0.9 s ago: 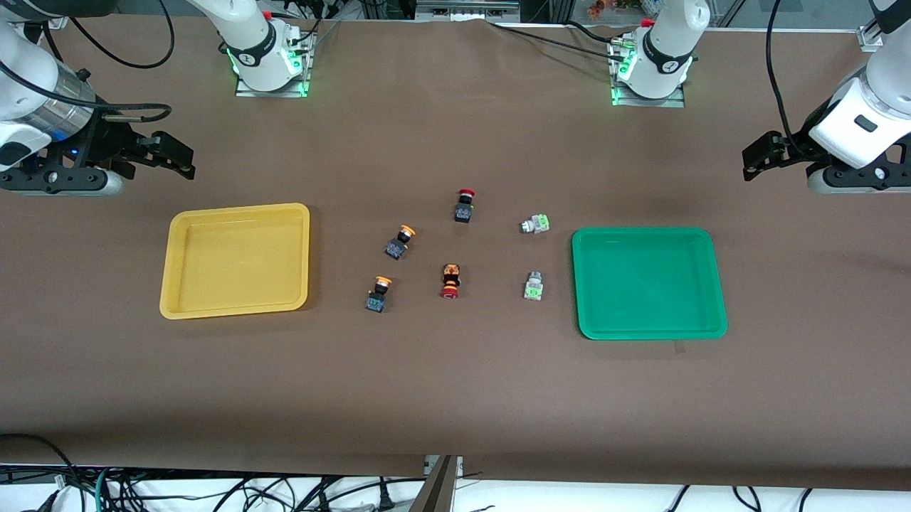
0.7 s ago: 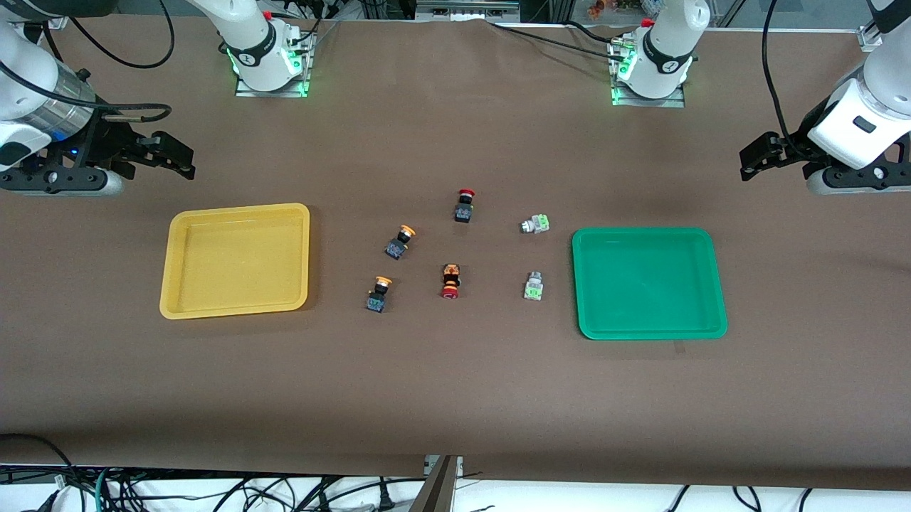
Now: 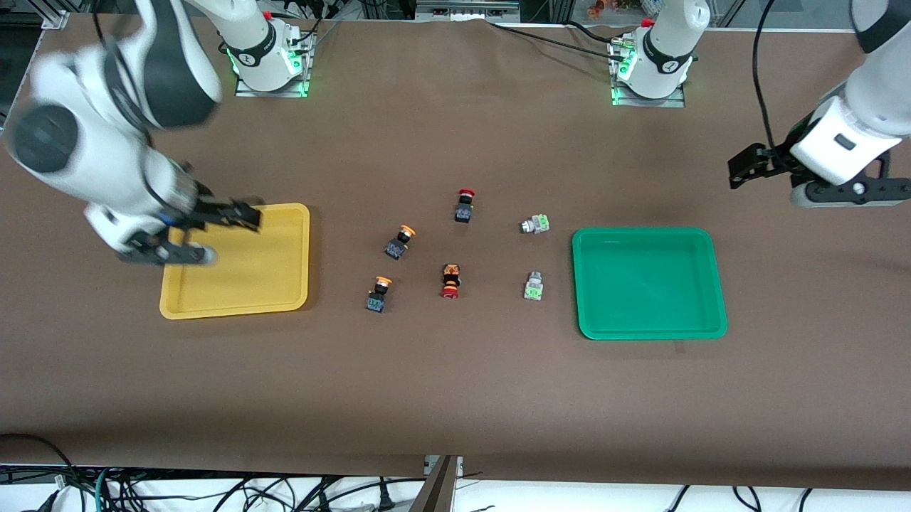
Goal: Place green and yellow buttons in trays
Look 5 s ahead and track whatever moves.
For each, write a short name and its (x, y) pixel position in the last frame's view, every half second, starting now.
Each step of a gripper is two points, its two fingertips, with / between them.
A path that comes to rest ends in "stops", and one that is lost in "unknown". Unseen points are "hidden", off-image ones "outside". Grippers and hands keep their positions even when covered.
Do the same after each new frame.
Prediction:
yellow-capped button: (379, 294) (379, 294) (379, 294) (370, 292) (313, 279) hidden hidden (259, 249) stops
yellow-capped button: (400, 242) (400, 242) (400, 242) (400, 242) (400, 242) (400, 242) (400, 242) (400, 242) (400, 242) (356, 242) (325, 247)
green and white button: (534, 286) (534, 286) (534, 286) hidden hidden hidden hidden hidden (642, 284) stops
robot's left gripper: (731, 184)/(786, 182) (643, 248)/(690, 249) (544, 276)/(584, 275) (512, 282)/(549, 284) (516, 284)/(549, 290) (524, 289)/(540, 292) (589, 275)/(608, 277) (642, 273)/(660, 276) (631, 258)/(674, 265) (580, 226)/(622, 224) (528, 219)/(565, 213)
robot's right gripper: (207, 226)/(256, 228) (322, 286)/(358, 295) (356, 289)/(390, 299) (366, 297)/(383, 301) (294, 281)/(312, 281) (246, 259)/(262, 259) (250, 247)/(286, 252) (362, 233)/(394, 248) (391, 237)/(414, 249) (367, 240)/(381, 246) (272, 244)/(288, 247)

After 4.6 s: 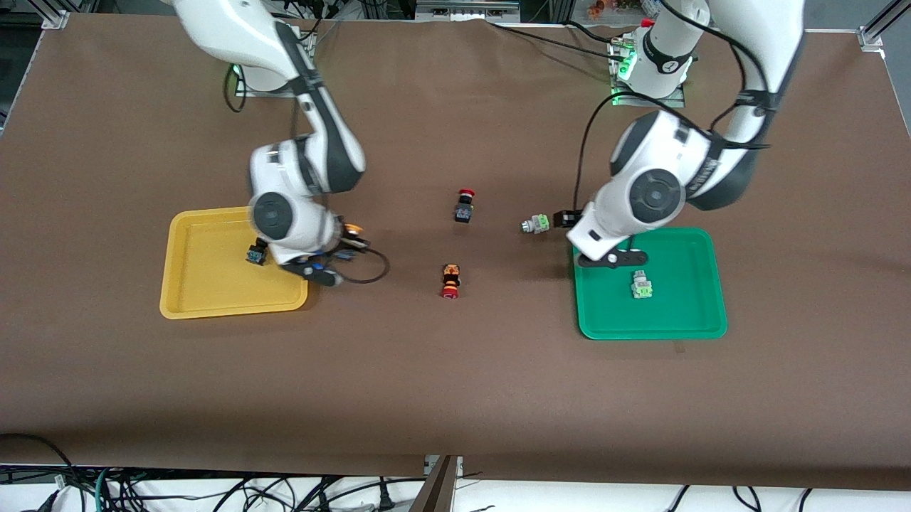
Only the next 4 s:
yellow-capped button: (346, 242) (320, 248) (294, 254) (279, 257) stops
green and white button: (535, 223) hidden hidden hidden hidden hidden (675, 280) stops
robot's left gripper: (564, 224)/(605, 222) (521, 218)/(557, 211) (512, 226)/(546, 219) (518, 229)/(542, 225) (544, 234)/(570, 228) (626, 254)/(656, 252) (661, 267)/(696, 269) (693, 258)/(742, 260) (751, 214)/(807, 210)
robot's right gripper: (344, 239)/(359, 245) (264, 246)/(280, 249) (271, 252)/(288, 257) (266, 252)/(301, 261) (207, 203)/(250, 207) (147, 156)/(199, 158) (132, 165)/(185, 166) stops

